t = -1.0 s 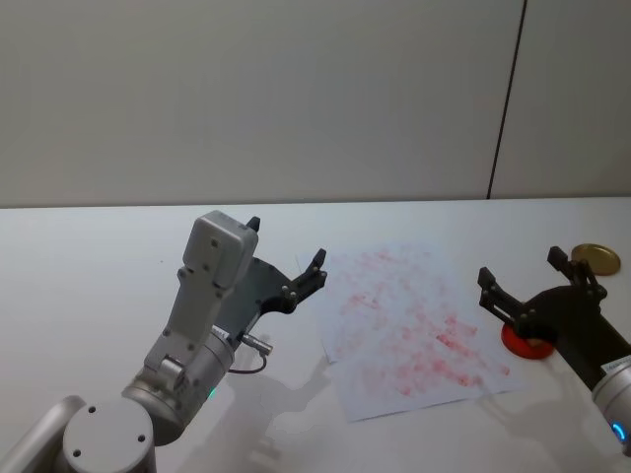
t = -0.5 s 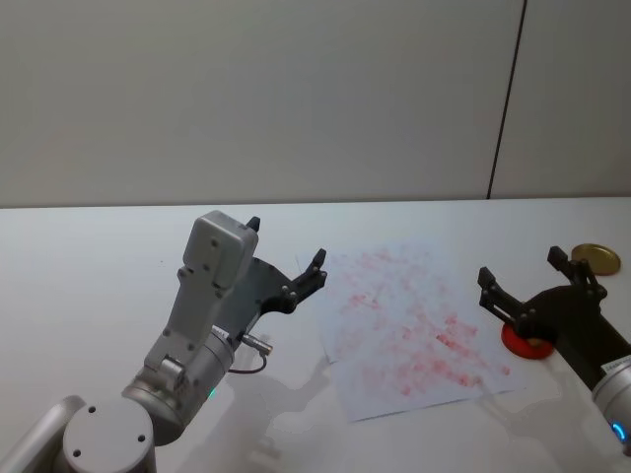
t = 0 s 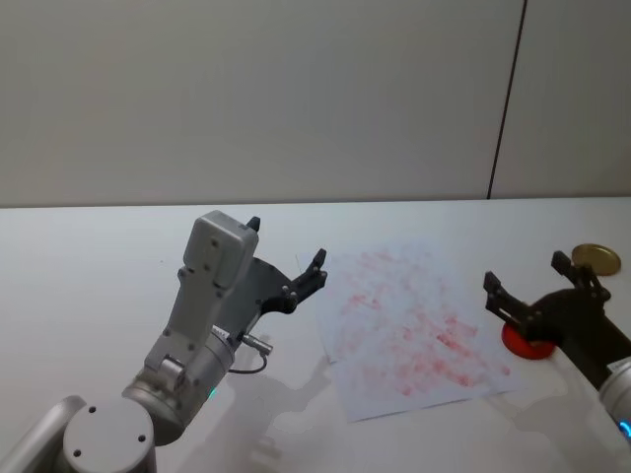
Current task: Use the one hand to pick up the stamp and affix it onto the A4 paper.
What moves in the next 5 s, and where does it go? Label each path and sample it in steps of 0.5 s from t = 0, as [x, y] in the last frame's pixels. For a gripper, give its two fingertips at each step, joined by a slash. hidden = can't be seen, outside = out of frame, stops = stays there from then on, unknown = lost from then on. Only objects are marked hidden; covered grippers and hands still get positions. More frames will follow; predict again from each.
wooden block stamp: [533, 323] [533, 323] [533, 323] [533, 323] [531, 322] [520, 309] [485, 306] [463, 333] [456, 363] [458, 367] [459, 367]
robot's right gripper: [482, 291]/[544, 270] [500, 314]/[557, 294] [507, 330]/[561, 310] [507, 339]/[551, 322] [517, 339]/[536, 331] [514, 325]/[526, 319] [478, 321]/[489, 314] [456, 351]/[467, 344] [451, 379]/[462, 372] [453, 387]/[464, 380] [455, 388]/[466, 381]

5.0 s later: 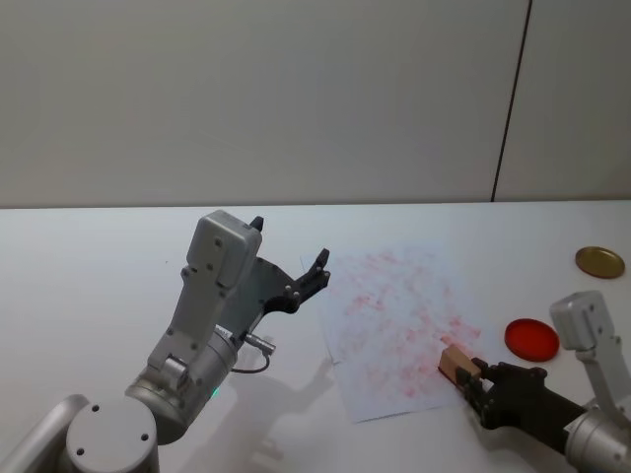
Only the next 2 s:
wooden block stamp: [459, 367] [485, 332] [516, 306] [532, 309] [537, 317]
robot's right gripper: [455, 388]/[466, 381] [477, 342]/[489, 336] [515, 321]/[527, 315] [530, 325]/[542, 319] [531, 333]/[542, 328]

